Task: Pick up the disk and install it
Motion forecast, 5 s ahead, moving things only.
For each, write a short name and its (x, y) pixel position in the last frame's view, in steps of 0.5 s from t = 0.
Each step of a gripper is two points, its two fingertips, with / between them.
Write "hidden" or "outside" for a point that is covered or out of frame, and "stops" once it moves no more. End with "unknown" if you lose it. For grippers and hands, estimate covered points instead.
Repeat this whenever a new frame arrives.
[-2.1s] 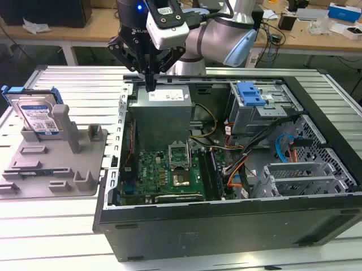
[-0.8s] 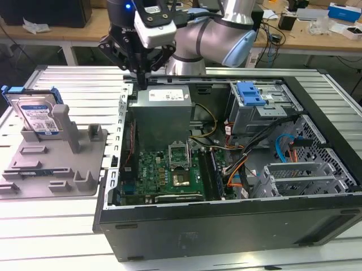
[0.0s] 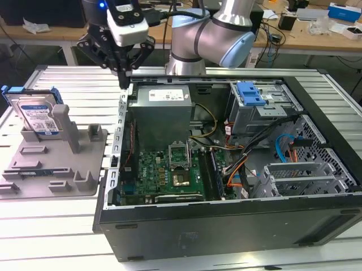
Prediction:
gripper: (122, 86)/(122, 86) (110, 85)/(109, 85) (97, 83)/(97, 83) (86, 82)/(85, 82) (76, 81)/(75, 81) (67, 79)/(67, 79) (59, 77)/(58, 77) (49, 76)/(49, 76) (41, 74)/(40, 74) (33, 73)/(33, 73) (32, 72)/(32, 72)

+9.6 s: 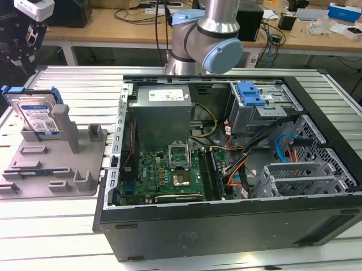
gripper: (29, 74)/(28, 74) (32, 72)/(24, 76) (35, 69)/(19, 78) (34, 69)/(20, 78) (33, 69)/(20, 79) (33, 69)/(22, 80) (33, 70)/(24, 81) (33, 70)/(24, 81) (33, 69)/(24, 79) (29, 69)/(20, 79) (28, 71)/(20, 81)

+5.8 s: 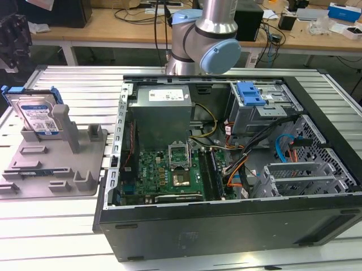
gripper: (28, 71)/(20, 81) (22, 72)/(15, 82) (21, 72)/(13, 82) (21, 72)/(13, 82) (21, 73)/(13, 83) (20, 74)/(12, 84) stops

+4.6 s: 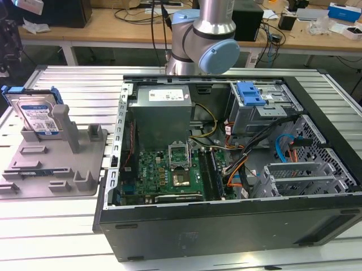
gripper: (19, 76)/(12, 86) (19, 76)/(12, 86) (19, 77)/(12, 87) (20, 78)/(12, 88) (20, 79)/(13, 89) (20, 81)/(13, 91) (20, 83)/(13, 93) (21, 85)/(14, 95) (22, 86)/(15, 96) (22, 88)/(16, 98) (23, 90)/(16, 100)

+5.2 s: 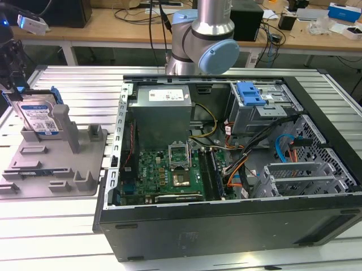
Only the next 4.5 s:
gripper: (23, 90)/(17, 101) (24, 92)/(17, 102) (24, 93)/(18, 103) (25, 94)/(19, 105) (26, 96)/(19, 106) (27, 97)/(20, 107) (26, 99)/(22, 107) stops

